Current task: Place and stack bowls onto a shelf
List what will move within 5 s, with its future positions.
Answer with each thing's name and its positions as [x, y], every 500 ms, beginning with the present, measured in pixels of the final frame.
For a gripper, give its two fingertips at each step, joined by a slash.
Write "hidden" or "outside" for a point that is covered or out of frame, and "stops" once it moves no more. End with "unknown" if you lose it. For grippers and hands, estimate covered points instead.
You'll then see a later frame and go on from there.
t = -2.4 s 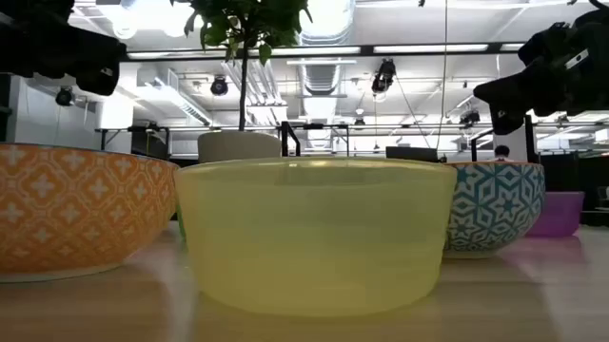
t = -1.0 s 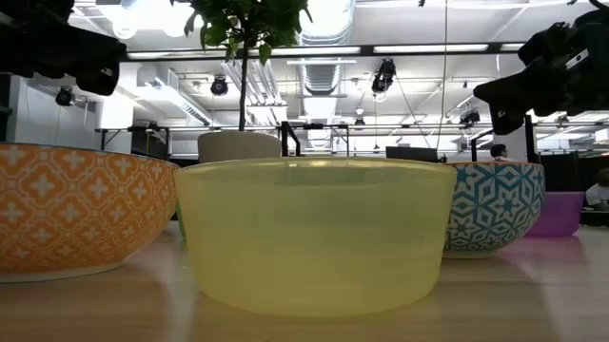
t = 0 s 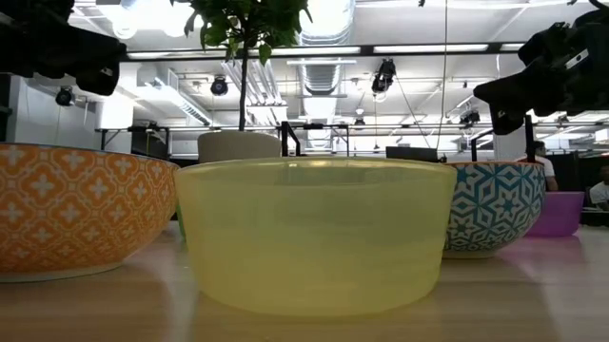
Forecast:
robot's left gripper: [121, 49]/[116, 46] [121, 49]/[116, 46] [121, 49]/[116, 46] [121, 49]/[116, 46] [121, 49]/[116, 46] [121, 46]/[116, 43] outside outside [138, 9]/[137, 5] stops
robot's right gripper: [476, 106]/[476, 107] [476, 106]/[476, 107] [476, 106]/[476, 106] [476, 106]/[476, 106] [476, 106]/[476, 106] [470, 73]/[469, 74] [447, 44]/[446, 44] [420, 80]/[419, 80] [407, 113]/[407, 113] [392, 152]/[392, 152] [343, 152]/[343, 152]

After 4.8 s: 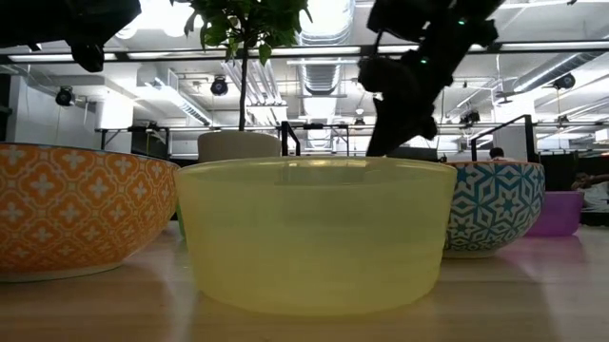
dark blue textured bowl: hidden hidden hidden hidden hidden hidden [326, 138] [337, 148] [345, 156] hidden hidden
robot's right gripper: [367, 159]/[367, 159] [363, 171]/[363, 171] [359, 167]/[359, 166] [375, 168]/[394, 170] [383, 194]/[405, 195] [381, 208]/[383, 208] [352, 168]/[353, 168] [365, 147]/[365, 148] [360, 168]/[360, 168] [359, 174]/[361, 175] [355, 167]/[366, 170]

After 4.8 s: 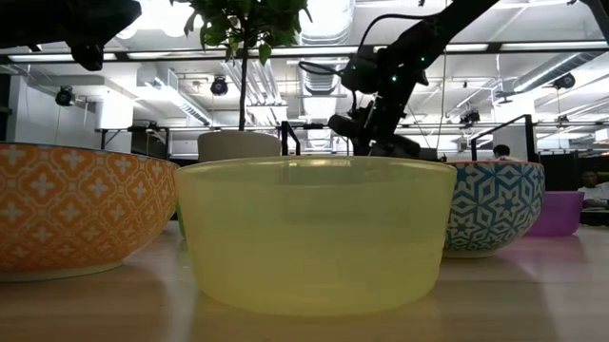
robot's left gripper: [139, 12]/[138, 8] [140, 14]/[139, 10] [147, 43]/[145, 39] [150, 35]/[149, 31] [161, 43]/[160, 38] stops
robot's right gripper: [357, 174]/[363, 175] [363, 134]/[376, 138] [410, 91]/[418, 104] [468, 137]/[476, 147] [485, 118]/[490, 127] [515, 172]/[518, 167] [512, 199]/[515, 191] [515, 216]/[518, 206] [493, 182]/[498, 177] [480, 189]/[490, 184] [491, 207]/[494, 204]

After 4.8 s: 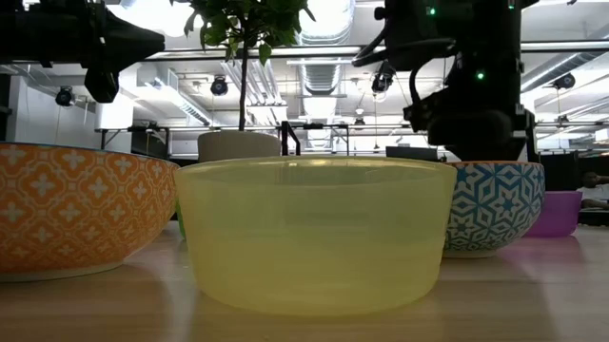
purple plastic bowl: [543, 214] [521, 214] [519, 214] [519, 214] [519, 214] [468, 185] [418, 155] [424, 148] hidden hidden hidden
robot's right gripper: [488, 208]/[495, 201] [498, 201]/[498, 200] [440, 121]/[440, 121] [449, 155]/[454, 155] [462, 218]/[470, 211] [454, 203]/[455, 203] [409, 132]/[409, 132] [421, 155]/[421, 155] [433, 182]/[433, 182] [428, 181]/[431, 177] [401, 120]/[406, 122]

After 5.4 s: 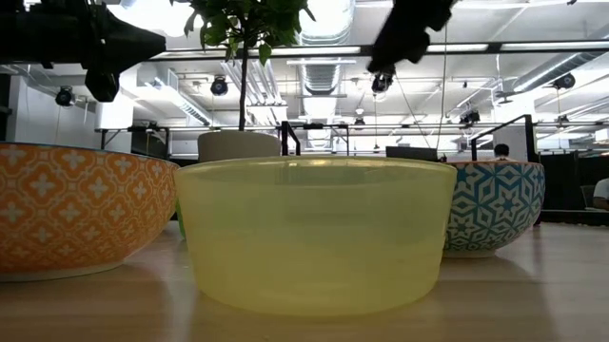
green plastic bowl: [231, 215] [231, 215] [231, 215] hidden hidden [414, 121] [428, 138] [441, 157] stops
robot's right gripper: [370, 58]/[368, 70] [293, 109]/[287, 111] [256, 200]/[251, 193] [254, 214]/[254, 214] [303, 117]/[303, 117] [386, 100]/[386, 100] [425, 134]/[425, 134] [429, 155]/[429, 155] [426, 155]/[428, 154] [409, 142]/[411, 142] [403, 145]/[403, 145]

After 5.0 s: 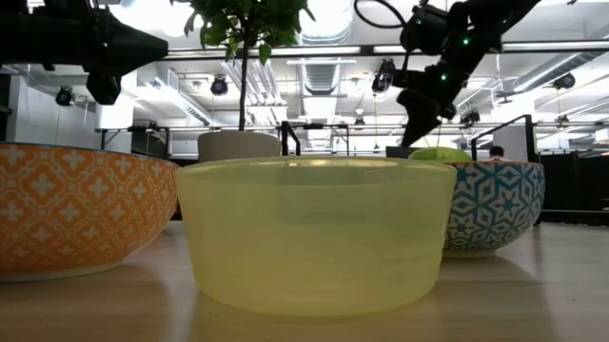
green plastic bowl: [440, 161] hidden hidden hidden hidden hidden hidden hidden [447, 179] stops
blue star-patterned bowl: [468, 209] [468, 209] [468, 209] [468, 209] [468, 209] [468, 209] [464, 207] [407, 181] [359, 128] [348, 138] [345, 149]
robot's left gripper: [166, 51]/[166, 47] [166, 51]/[166, 47] [166, 51]/[166, 47] [166, 48]/[165, 44] outside stops
robot's right gripper: [403, 145]/[403, 145] [407, 155]/[407, 155] [393, 107]/[393, 107] [403, 87]/[403, 88] [428, 134]/[428, 134] [432, 164]/[422, 175] [422, 194]/[421, 195] [394, 162]/[394, 162] [365, 119]/[365, 119] [373, 134]/[373, 134] [363, 148]/[363, 148]

